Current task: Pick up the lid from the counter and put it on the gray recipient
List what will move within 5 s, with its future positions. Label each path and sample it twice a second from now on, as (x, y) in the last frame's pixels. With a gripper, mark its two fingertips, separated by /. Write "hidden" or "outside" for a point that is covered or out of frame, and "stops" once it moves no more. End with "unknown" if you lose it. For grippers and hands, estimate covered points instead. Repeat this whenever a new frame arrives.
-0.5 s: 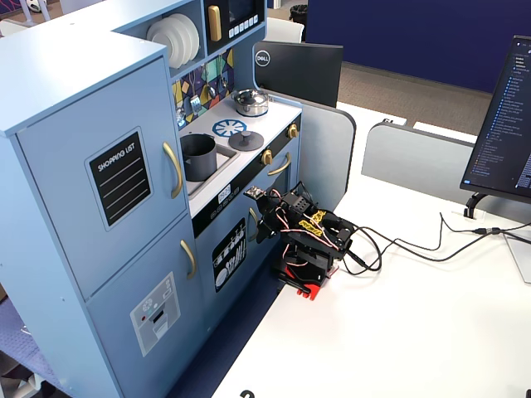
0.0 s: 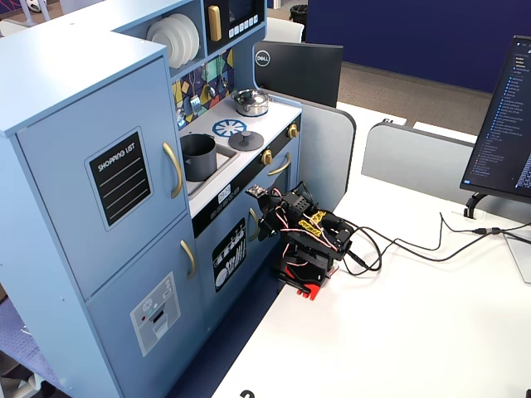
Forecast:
gray round lid: (246, 140) (246, 140) (246, 140) (246, 140) (246, 140) (244, 140) (239, 136) (220, 121) (201, 130) (196, 139) (197, 141)
black robot gripper: (259, 241)/(261, 239) (253, 206)/(256, 203) (247, 170)/(250, 167) (241, 146)/(248, 142) (237, 140)/(248, 134) (234, 138)/(245, 133) (231, 134)/(238, 130) (212, 118)/(219, 115) (192, 128)/(198, 124) (186, 137)/(192, 133) (185, 140)/(192, 135)

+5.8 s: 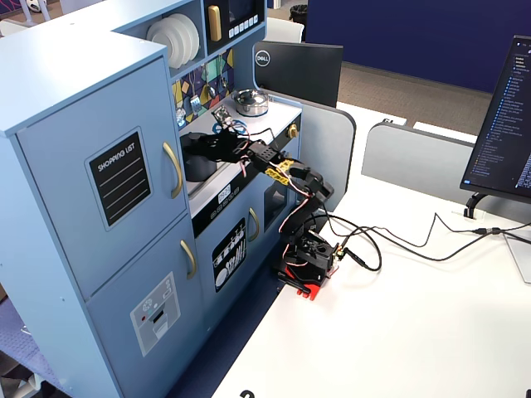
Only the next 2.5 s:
black robot gripper: (182, 148)/(196, 138) (218, 182)/(225, 176) (243, 217)/(246, 213) (257, 245)/(260, 243) stops

